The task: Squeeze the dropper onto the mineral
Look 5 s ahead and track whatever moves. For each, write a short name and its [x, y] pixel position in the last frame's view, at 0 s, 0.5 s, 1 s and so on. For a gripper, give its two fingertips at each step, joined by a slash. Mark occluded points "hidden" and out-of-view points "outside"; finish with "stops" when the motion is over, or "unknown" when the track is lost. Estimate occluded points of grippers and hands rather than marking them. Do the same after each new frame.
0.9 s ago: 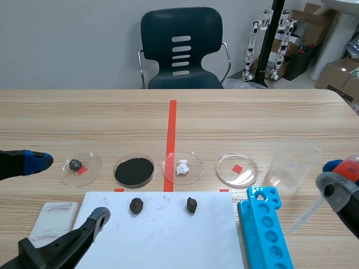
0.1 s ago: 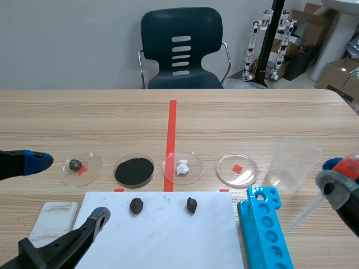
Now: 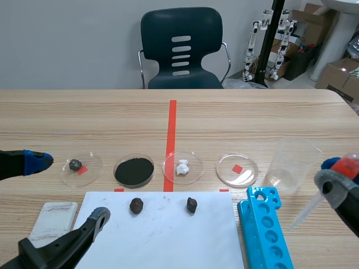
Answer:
clear plastic dropper with red band: [323, 190] [295, 138] [234, 119] [211, 124] [188, 130] [179, 132] stops
robot's right gripper: [327, 178]/[333, 170] [297, 126]/[303, 121] [230, 95]/[235, 92] [180, 95]/[185, 93] [170, 114]/[175, 112] [173, 116]/[178, 114] [176, 117]/[180, 115] stops

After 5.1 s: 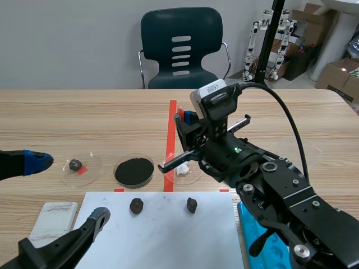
clear plastic dropper with red band: [182, 133] [182, 133] [182, 133] [186, 136] [223, 134] [283, 163] [320, 206] [326, 214] stops
robot's right gripper: [177, 116]/[179, 116] [177, 116]/[179, 116] [177, 116]/[179, 116] [180, 118]/[182, 117] [213, 102]/[215, 102] [282, 143]/[283, 142] [334, 196]/[335, 194] [330, 199]/[332, 197] stops

